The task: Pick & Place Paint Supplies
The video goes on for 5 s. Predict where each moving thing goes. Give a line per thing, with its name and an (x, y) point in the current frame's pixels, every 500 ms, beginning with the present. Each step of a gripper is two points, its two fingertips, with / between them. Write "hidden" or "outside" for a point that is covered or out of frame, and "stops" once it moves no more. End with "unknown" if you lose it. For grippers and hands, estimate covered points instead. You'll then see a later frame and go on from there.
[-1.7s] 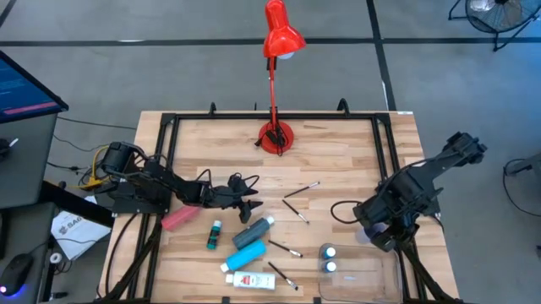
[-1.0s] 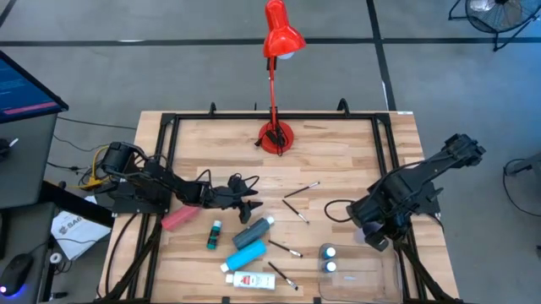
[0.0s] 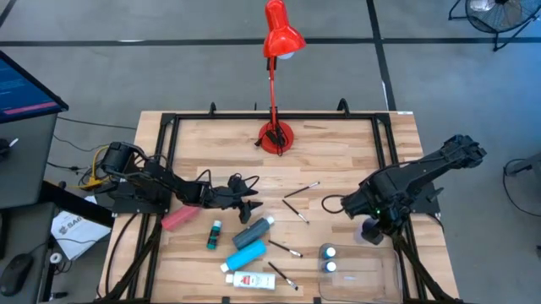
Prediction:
robot's right gripper: (396, 241)/(398, 239) (391, 239)/(394, 236) (374, 229)/(376, 227) (329, 194)/(330, 191) (307, 182)/(307, 179) (316, 177)/(317, 175) (313, 181)/(313, 178) (321, 186)/(321, 180) (313, 184)/(313, 177) stops

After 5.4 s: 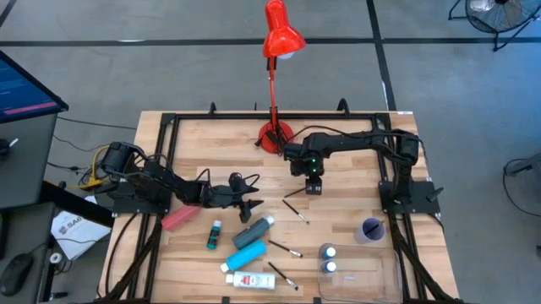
black paintbrush with tan bristles: (302, 189) (302, 189) (302, 189) (302, 189) (303, 188) (311, 184) (313, 176) (330, 184) (359, 205) (384, 223) (382, 238)
robot's right gripper: (312, 186)/(313, 180) (313, 188)/(314, 181) (316, 187)/(317, 180) (319, 189)/(319, 183) (320, 188)/(320, 186) (330, 189)/(330, 188) (338, 179)/(338, 179) (334, 191)/(334, 191) (374, 218)/(374, 218) (418, 242)/(418, 242) (401, 255)/(401, 255)

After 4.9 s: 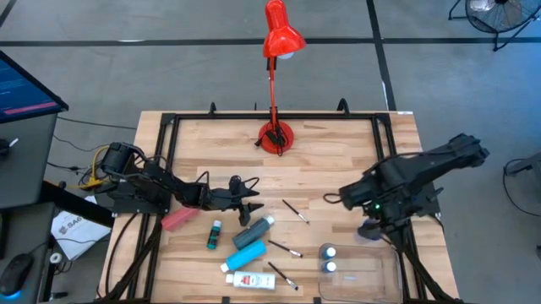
black paintbrush with tan bristles: (383, 238) (380, 237) (378, 231) (377, 227) (375, 223) stops
robot's left gripper: (260, 194)/(263, 204) (260, 196)/(263, 206) (260, 196)/(263, 206) (260, 196)/(263, 206) (260, 196)/(263, 206) (260, 196)/(263, 206) (260, 196)/(263, 206) (260, 196)/(263, 206) (261, 196)/(265, 205) (271, 193)/(273, 203) (288, 188)/(290, 200)
robot's right gripper: (403, 254)/(403, 254) (403, 252)/(403, 252) (396, 244)/(396, 244) (393, 240)/(393, 240) (389, 237)/(390, 236) (384, 237)/(390, 235) (357, 214)/(360, 211) (319, 191)/(320, 187) (295, 194)/(294, 187) (315, 199)/(314, 192) (320, 202)/(319, 195)

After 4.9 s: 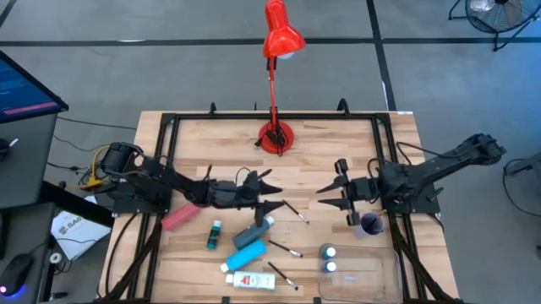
robot's left gripper: (283, 192)/(285, 202) (298, 182)/(299, 196) (302, 159)/(304, 172) (292, 165)/(292, 178) (288, 166)/(288, 178) (290, 188)/(289, 196) (298, 199)/(296, 206) (298, 202)/(296, 210) (300, 209)/(298, 218) (301, 207)/(299, 215) (296, 203)/(296, 204)
robot's right gripper: (318, 201)/(317, 194) (320, 199)/(319, 192) (315, 186)/(314, 179) (313, 169)/(313, 162) (308, 160)/(309, 153) (299, 154)/(300, 147) (312, 151)/(313, 145) (325, 150)/(326, 144) stops

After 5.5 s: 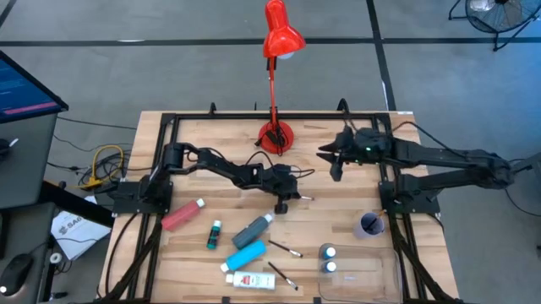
robot's right gripper: (316, 154)/(318, 149) (313, 171)/(315, 166) (316, 182)/(317, 177) (314, 186)/(315, 181) stops

